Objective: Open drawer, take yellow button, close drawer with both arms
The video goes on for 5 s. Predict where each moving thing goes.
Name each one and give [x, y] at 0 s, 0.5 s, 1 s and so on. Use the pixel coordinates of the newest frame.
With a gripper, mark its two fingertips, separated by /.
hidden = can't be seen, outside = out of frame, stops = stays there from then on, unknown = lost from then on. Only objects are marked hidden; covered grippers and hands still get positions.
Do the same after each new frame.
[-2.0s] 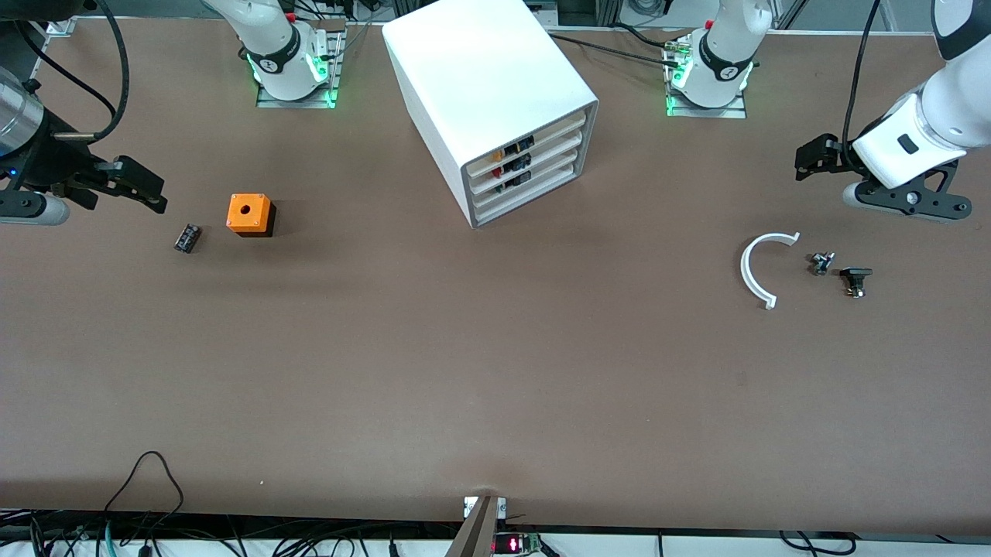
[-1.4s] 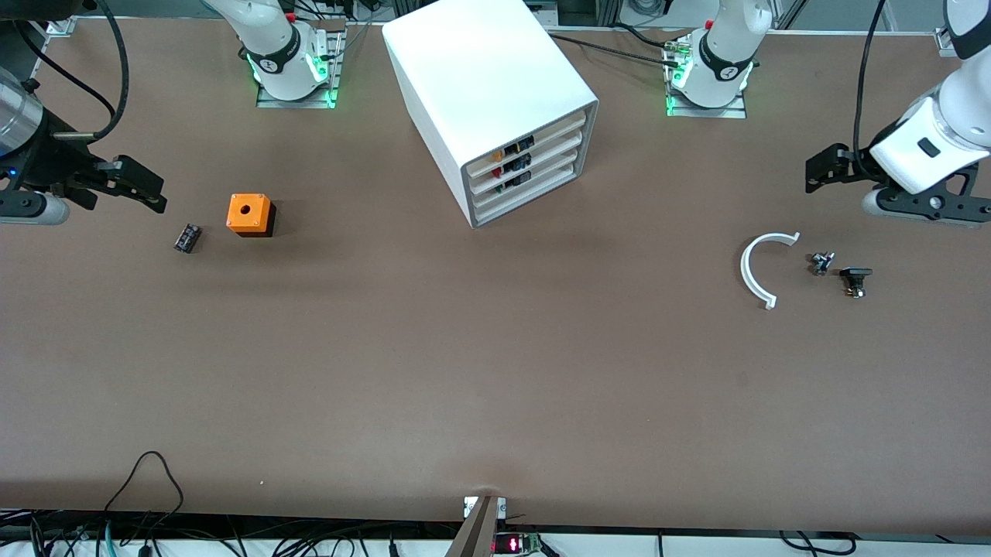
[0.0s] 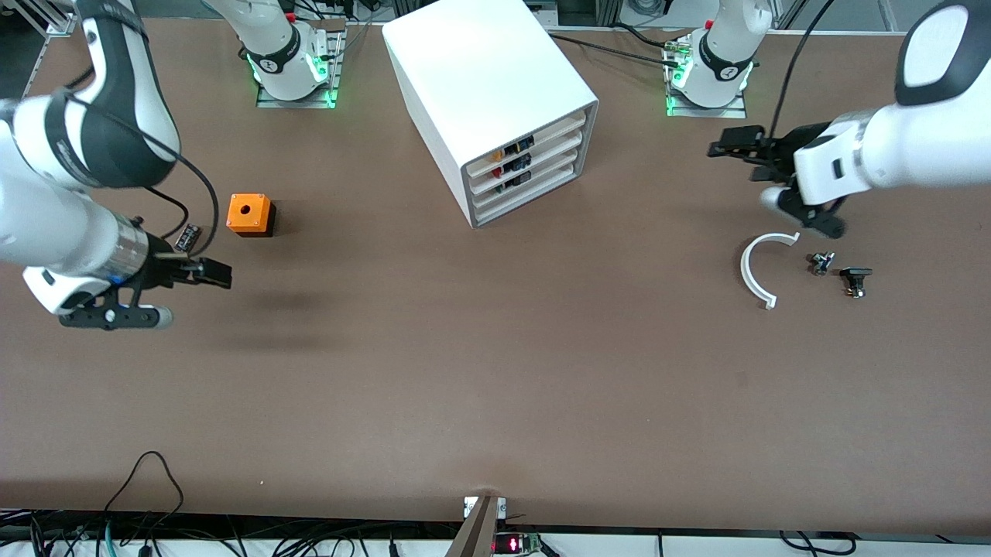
yellow push button: [514, 149] [514, 149] [514, 149] [514, 149] [514, 149] [514, 149] [526, 161] [566, 211] [567, 219] stops
white drawer: [500, 111] [500, 111] [500, 111] [500, 111] [500, 111] [500, 111] [511, 124] [550, 174] stops
robot's left gripper: [711, 151]/[750, 174] [631, 158]/[651, 184] [589, 153]/[597, 179] [563, 134]/[567, 152] [548, 128]/[553, 146] [543, 132]/[545, 138] [558, 148]/[559, 153] [600, 201]/[601, 206] [612, 200]/[614, 217] [634, 186]/[639, 218] [680, 197]/[694, 230]
robot's right gripper: [173, 283]/[226, 284] [216, 314]/[265, 312] [287, 310]/[334, 300] [355, 295]/[400, 278] [407, 270]/[455, 264] [433, 270]/[479, 285] [429, 274]/[466, 302] [432, 275]/[465, 308] [483, 243]/[522, 270] [529, 209]/[572, 230] [551, 201]/[588, 228]

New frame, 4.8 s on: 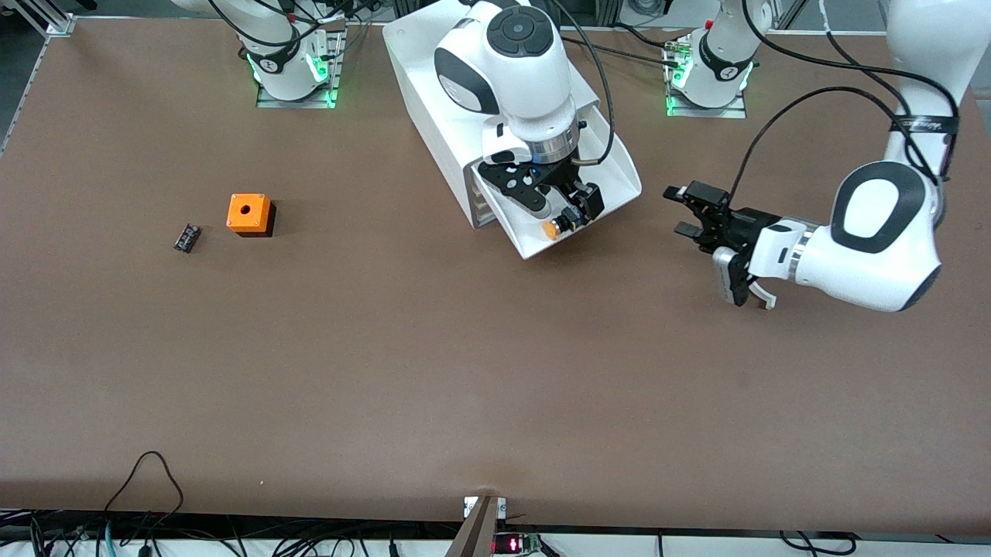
yellow push button: [567, 220] [567, 220] [567, 220] [526, 255] [484, 291] [427, 331] [325, 360] [259, 369] [235, 367] [240, 367] [243, 367]
white drawer: [554, 179] [554, 179] [554, 179] [554, 179] [554, 179] [554, 179] [554, 179] [546, 168] [526, 142] [508, 120] [501, 112]
robot's left gripper: [665, 192]/[675, 225] [704, 210]/[730, 242] [739, 227]/[781, 260] [752, 239]/[798, 269] [709, 258]/[761, 262] [633, 272]/[678, 258] [591, 258]/[632, 239] [566, 235]/[607, 218] [545, 203]/[586, 188] [527, 180]/[568, 167] [520, 167]/[562, 157]
robot's right gripper: [547, 195]/[586, 221] [557, 206]/[591, 232] [567, 211]/[582, 223] [565, 198]/[582, 209] [513, 253]/[533, 261] [416, 324]/[436, 329] [326, 350]/[346, 352] [247, 359]/[266, 361] [229, 358]/[248, 358] [223, 359]/[248, 360] [199, 368]/[243, 368]

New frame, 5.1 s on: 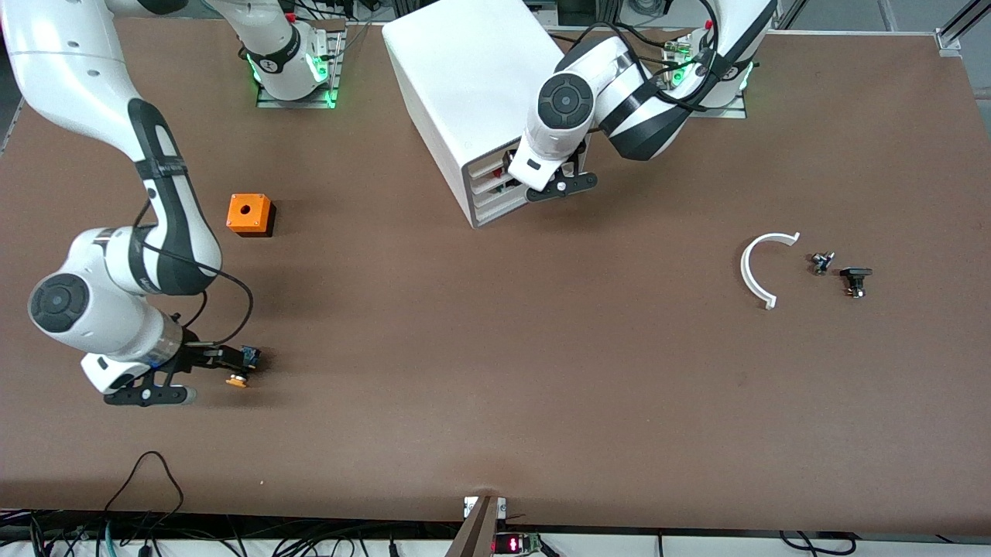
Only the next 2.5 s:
robot's left gripper: [519, 166]/[561, 155] [529, 167]/[573, 159] [609, 196]/[660, 195] [719, 223]/[776, 234] [795, 185]/[859, 196] [812, 178]/[872, 187]
robot's right gripper: [189, 368]/[235, 368] [146, 331]/[199, 332] [108, 274]/[167, 278] [93, 218]/[155, 222] [92, 202]/[155, 205] [92, 186]/[154, 186]

